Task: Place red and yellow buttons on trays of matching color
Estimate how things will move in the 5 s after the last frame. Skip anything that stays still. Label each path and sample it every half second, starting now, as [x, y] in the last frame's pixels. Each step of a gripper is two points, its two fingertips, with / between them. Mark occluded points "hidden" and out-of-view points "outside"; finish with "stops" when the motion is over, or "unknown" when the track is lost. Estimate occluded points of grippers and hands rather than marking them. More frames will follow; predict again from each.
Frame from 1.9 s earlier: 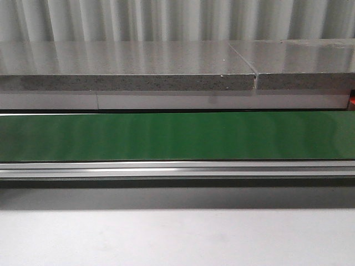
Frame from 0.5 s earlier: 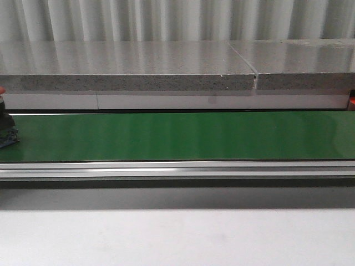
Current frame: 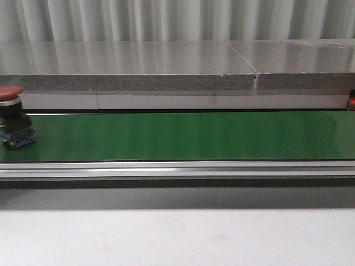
red push button: [13, 117] [34, 117] [51, 116] [70, 116] [92, 116] [113, 116] [133, 116] [152, 116] [170, 116] [190, 115] [211, 115]
yellow push button: hidden hidden hidden hidden hidden hidden hidden [0, 125] [3, 117] [18, 116] [37, 116]
robot's right gripper: outside outside outside outside outside outside outside outside outside outside [283, 41]/[320, 43]

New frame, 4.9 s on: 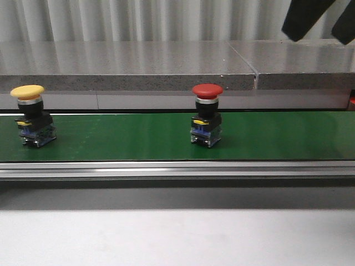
red push button: [207, 115] [227, 115] [243, 114] [285, 69] hidden hidden hidden hidden hidden hidden hidden
yellow push button: [33, 116] [53, 115] [71, 115] [90, 115] [109, 115] [129, 115] [147, 114] [166, 114] [185, 114] [204, 114] [225, 114]
robot's right gripper: [300, 28]/[338, 32] [245, 87]/[276, 84] [236, 102]/[253, 99] [275, 55]/[295, 56] outside outside outside outside outside outside [319, 35]/outside

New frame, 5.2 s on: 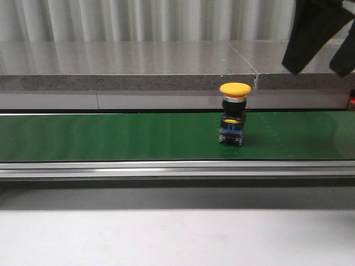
yellow push button: [234, 114] [251, 114] [267, 113] [318, 85] hidden hidden hidden hidden hidden hidden hidden
robot's right gripper: [297, 64]/[334, 68] [258, 111]/[286, 106] [254, 102]/[271, 99] [301, 71]/[322, 73] outside outside outside outside outside outside outside

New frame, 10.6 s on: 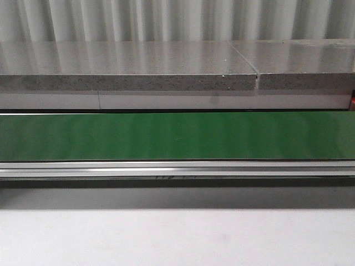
red push button: hidden hidden hidden hidden hidden hidden [0, 127] [12, 125] [26, 121] [41, 118] [59, 117]

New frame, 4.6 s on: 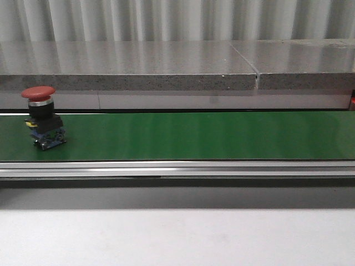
red push button: [44, 117] [63, 117] [83, 117] [103, 117] [124, 117] [142, 117] [162, 117] [181, 116] [201, 116] [223, 116] [244, 116]
yellow push button: hidden hidden hidden hidden hidden hidden hidden [9, 114] [27, 113] [47, 113] [67, 112]
robot's right gripper: outside outside outside outside outside outside outside outside outside outside [283, 51]/[318, 54]

